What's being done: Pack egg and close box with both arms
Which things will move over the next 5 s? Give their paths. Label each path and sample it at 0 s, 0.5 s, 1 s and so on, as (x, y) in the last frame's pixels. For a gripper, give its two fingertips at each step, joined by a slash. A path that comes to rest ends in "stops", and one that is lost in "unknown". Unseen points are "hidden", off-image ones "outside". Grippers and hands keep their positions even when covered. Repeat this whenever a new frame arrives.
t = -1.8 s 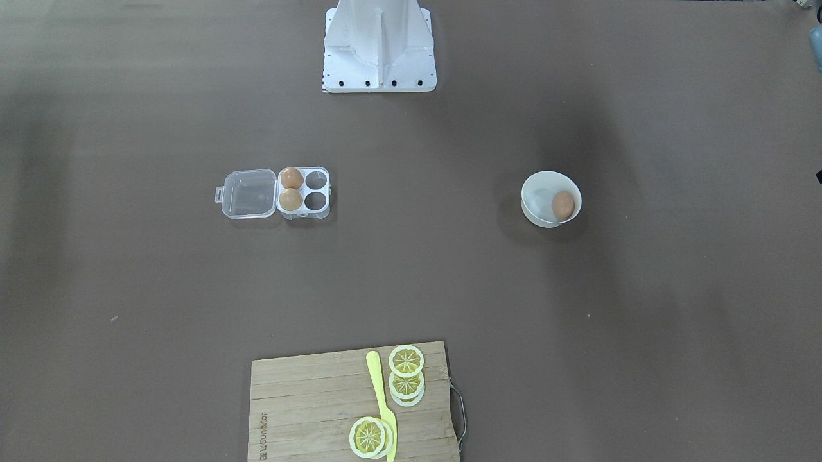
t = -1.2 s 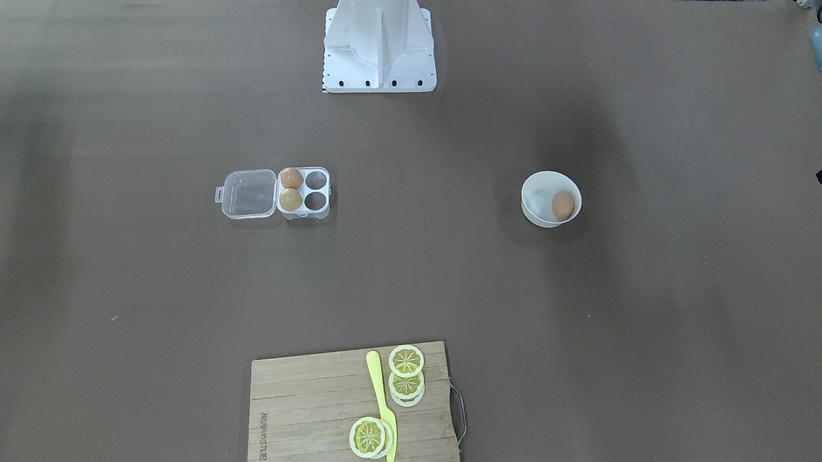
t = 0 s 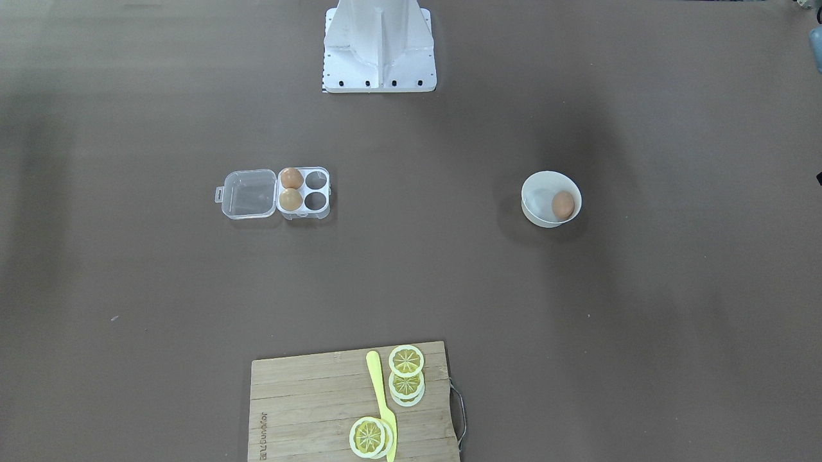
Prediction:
robot's left gripper: outside/(819, 181) outside/(819, 183) outside/(819, 182) outside/(818, 182) outside/(818, 182) outside/(818, 182) outside/(815, 182) (795, 179)/(747, 174) (695, 177)/(649, 175) (617, 182)/(571, 180) (594, 194)/(549, 192)

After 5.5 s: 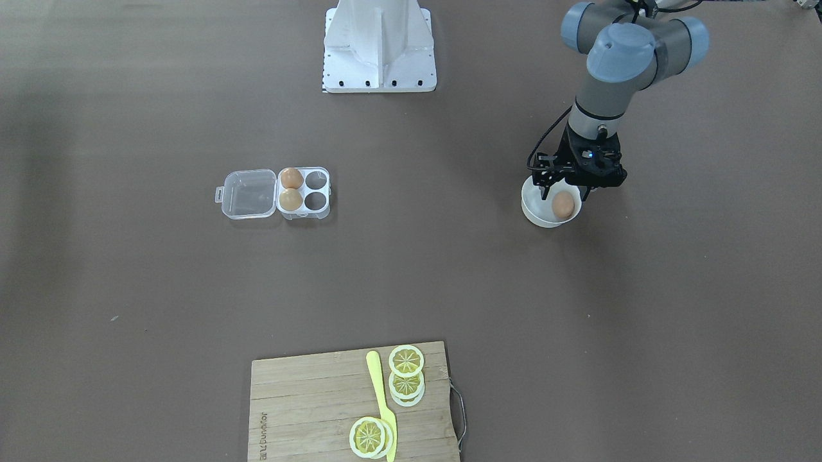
robot's left gripper: (580, 199)/(544, 197) (577, 199)/(541, 198) (574, 198)/(539, 197) (571, 201)/(536, 200) (573, 202)/(538, 201) (574, 202)/(539, 201) (571, 203)/(537, 202) (568, 203)/(536, 202) (563, 204)/(541, 203) (562, 202)/(541, 201) (567, 193)/(545, 192)

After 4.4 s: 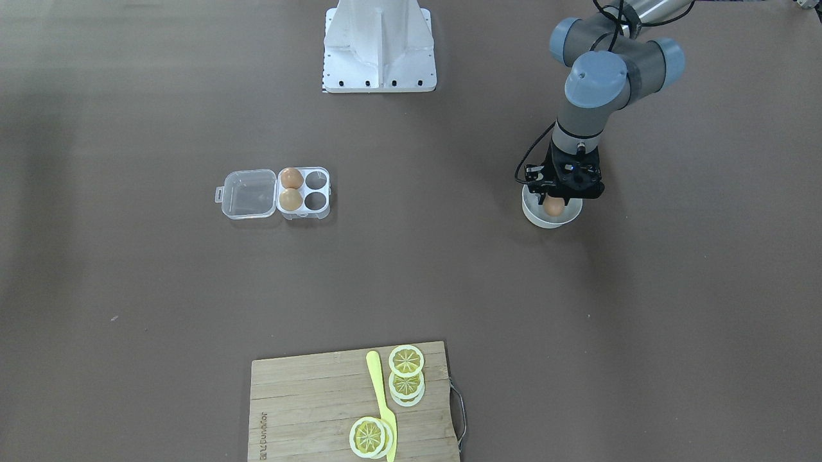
brown egg: (554, 204) (556, 196) (558, 188) (529, 182) (472, 178) (415, 174) (382, 168) (359, 172) (342, 182) (325, 192) (318, 199)
robot's left gripper: (562, 203)/(541, 202) (565, 196)/(543, 195) (573, 184)/(551, 183) (544, 188)/(522, 187) (501, 202)/(480, 200) (425, 180)/(404, 175) (388, 172)/(367, 166) (352, 170)/(331, 162) (345, 179)/(323, 171) (329, 202)/(306, 195) (324, 209)/(300, 203)

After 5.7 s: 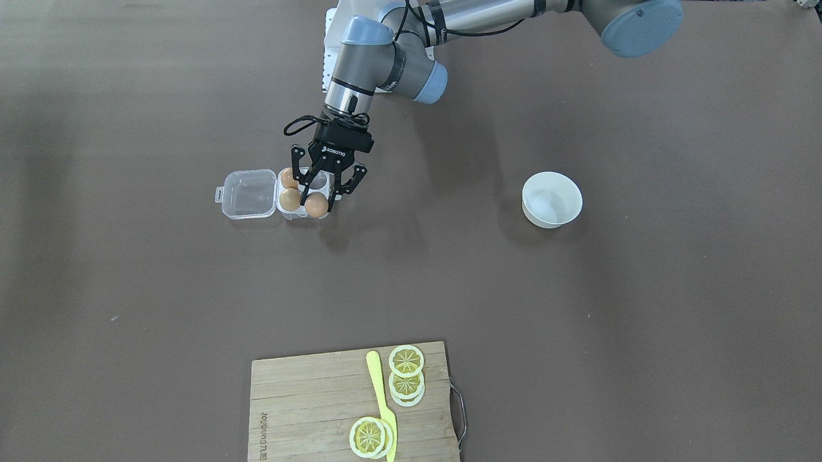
robot's left gripper: (325, 212)/(302, 206) (320, 204)/(297, 198) (317, 202)/(295, 196) (317, 204)/(294, 198) (319, 208)/(296, 202) (321, 209)/(297, 203) (321, 209)/(298, 203) (323, 208)/(296, 201) (320, 207)/(292, 199) (324, 219)/(288, 209) (369, 248)/(319, 240)

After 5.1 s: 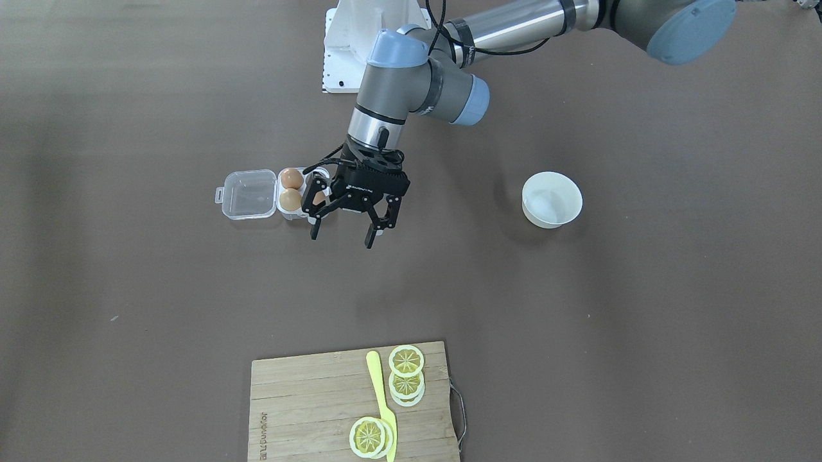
robot's left gripper: (381, 249)/(332, 242) (391, 230)/(361, 226) (370, 211)/(370, 211) (358, 208)/(358, 208) stops
robot's right gripper: outside outside outside (49, 194)/outside (126, 192)/(84, 205) (170, 192)/(131, 205) (186, 203)/(157, 216) (206, 197)/(182, 208) (229, 190)/(205, 200) (230, 189)/(207, 198) (236, 187)/(215, 196)

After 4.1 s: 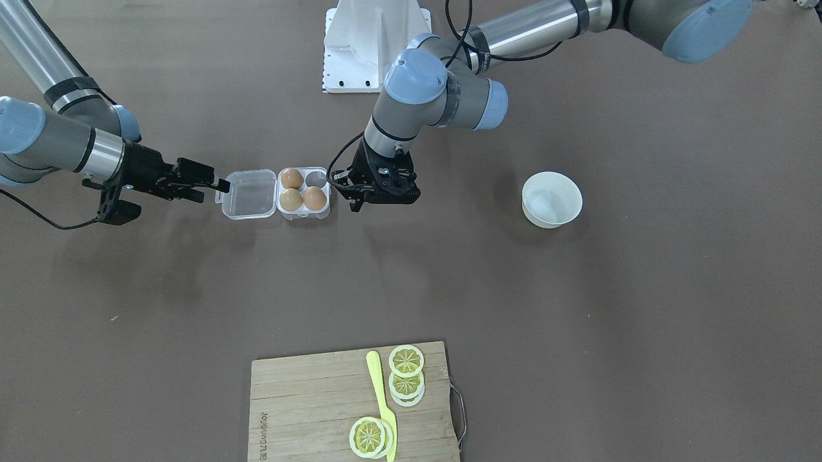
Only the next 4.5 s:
robot's right gripper: (230, 189)/(206, 199) (232, 188)/(209, 197) (236, 187)/(216, 195) stops

